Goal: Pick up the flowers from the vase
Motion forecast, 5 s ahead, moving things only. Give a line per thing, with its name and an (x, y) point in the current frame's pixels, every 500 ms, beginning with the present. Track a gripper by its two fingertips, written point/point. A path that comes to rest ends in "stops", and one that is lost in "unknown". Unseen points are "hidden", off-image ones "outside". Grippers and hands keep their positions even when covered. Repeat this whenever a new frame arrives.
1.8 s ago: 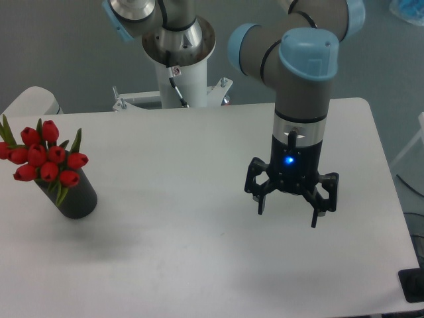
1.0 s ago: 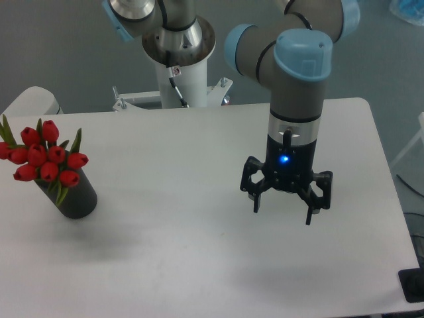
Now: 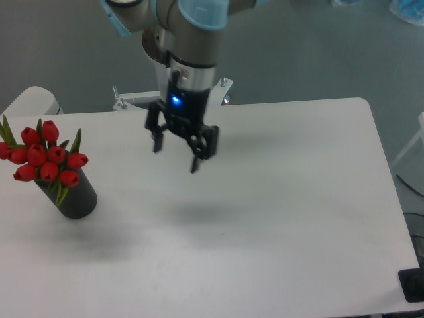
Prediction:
gripper: (197, 173)/(162, 155) (133, 151)/(100, 127) (106, 146)/(78, 118) (88, 153)/(67, 124) (91, 160)/(68, 130) (86, 165)/(61, 134) (74, 166)/(52, 135) (69, 169)/(48, 137) (62, 169)/(40, 136) (61, 173)/(39, 140) (58, 175)/(34, 141)

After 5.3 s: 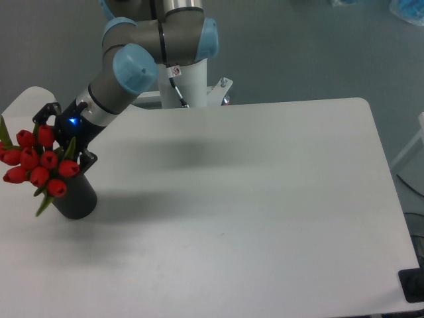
red tulip bouquet: (38, 165) (32, 163) (26, 157) (17, 147) (5, 136) (1, 126) (1, 116) (106, 123) (219, 133) (277, 142) (289, 145)
gripper: (57, 176)/(34, 144) (52, 172)/(38, 153) (52, 170)/(39, 154) (36, 158)/(22, 140) (20, 148)/(6, 129) (9, 138)/outside (2, 130)/outside (53, 124)/(36, 107) (227, 153)/(208, 141) (287, 159)/(268, 150) (296, 164)/(277, 156)

